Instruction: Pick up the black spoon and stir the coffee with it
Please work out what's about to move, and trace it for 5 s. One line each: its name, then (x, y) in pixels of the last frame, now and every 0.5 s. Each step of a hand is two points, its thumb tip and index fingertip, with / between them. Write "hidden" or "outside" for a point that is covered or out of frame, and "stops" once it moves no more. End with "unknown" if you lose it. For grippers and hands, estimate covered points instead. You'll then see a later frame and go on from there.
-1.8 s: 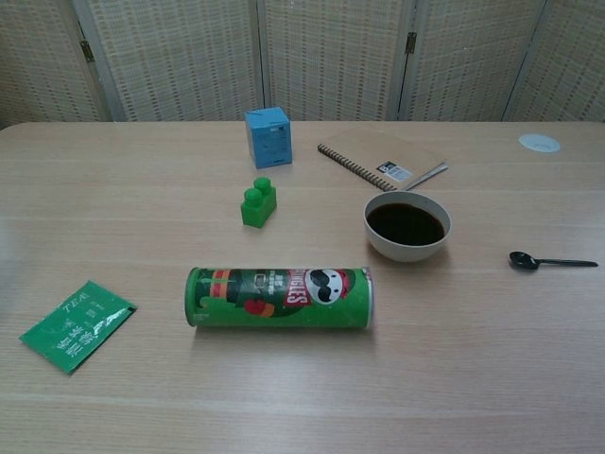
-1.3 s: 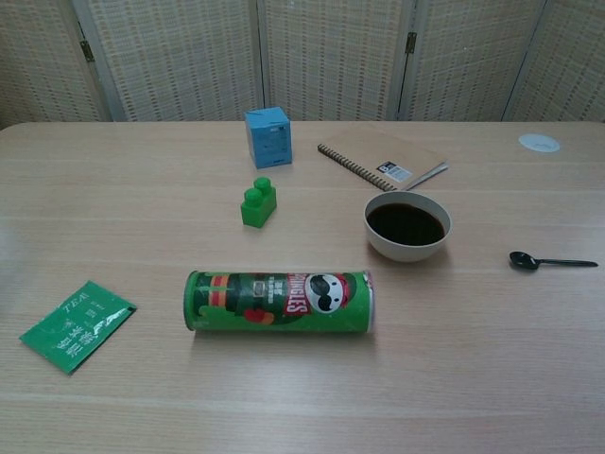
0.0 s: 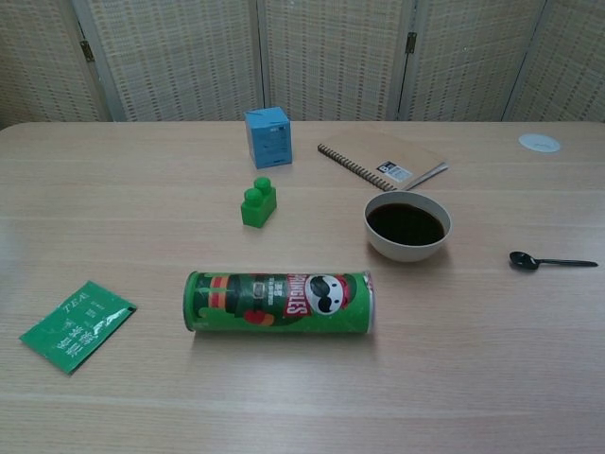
black plastic spoon: (549, 261) (549, 261) (549, 261) (549, 261) (549, 260) (528, 256) (512, 256) (510, 261) (516, 266) stops
five-fingered robot hand: outside (598, 236)/(570, 243) (568, 238)/(541, 247) (538, 241)/(512, 252) (535, 244)/(511, 257) (534, 256)/(508, 265) (543, 258)/(516, 268) (556, 265)/(530, 275) (570, 259)/(545, 271) (569, 257)/(542, 271) (571, 262)/(545, 273)

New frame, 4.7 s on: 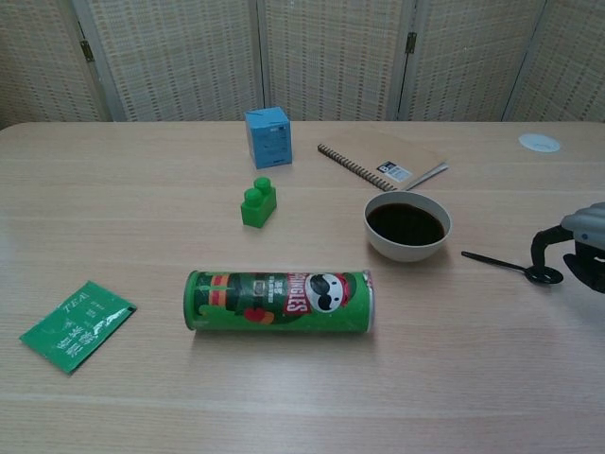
black plastic spoon: (518, 268) (520, 270) (533, 283) (535, 285) (535, 286) (535, 286) (535, 286) (525, 281) (522, 278) stops
five-fingered robot hand: (566, 257)/(539, 271) (575, 265)/(549, 274) (561, 257)/(536, 268) (568, 291)/(530, 251) (564, 306)/(520, 258) (554, 315)/(521, 282) (544, 311)/(520, 288) (516, 299)/(497, 281) (517, 293)/(501, 281) (512, 293)/(498, 283) (503, 292)/(493, 285)

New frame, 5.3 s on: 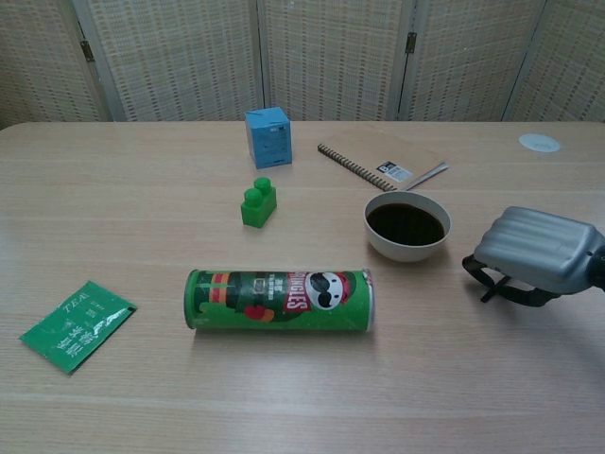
black plastic spoon: (511, 274) (513, 269) (510, 240) (461, 206) (406, 201) (388, 218) (399, 217) (395, 220) (402, 219) (396, 221) (406, 218)
five-fingered robot hand: (497, 289)/(492, 286) (500, 283)/(494, 280) (498, 252)/(491, 246) (451, 202)/(445, 194) (399, 182)/(394, 176) (379, 199)/(375, 193) (389, 198)/(384, 192) (386, 202)/(381, 196) (393, 201)/(388, 196) (385, 204)/(381, 199) (393, 202)/(390, 196)

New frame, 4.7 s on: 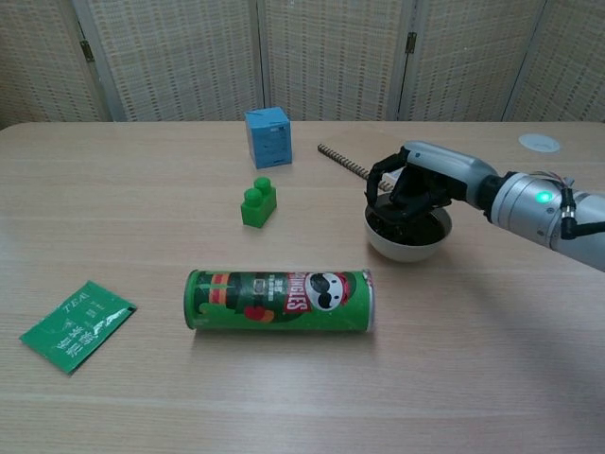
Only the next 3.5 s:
black plastic spoon: (387, 224) (420, 214) (407, 220) (405, 224) (411, 228) (404, 234) stops
five-fingered robot hand: (375, 209)/(372, 203) (406, 197)/(402, 191) (397, 204)/(393, 199) (400, 209)/(396, 203) (421, 215)/(407, 184) (483, 208)/(458, 155) (555, 184)/(536, 154) outside

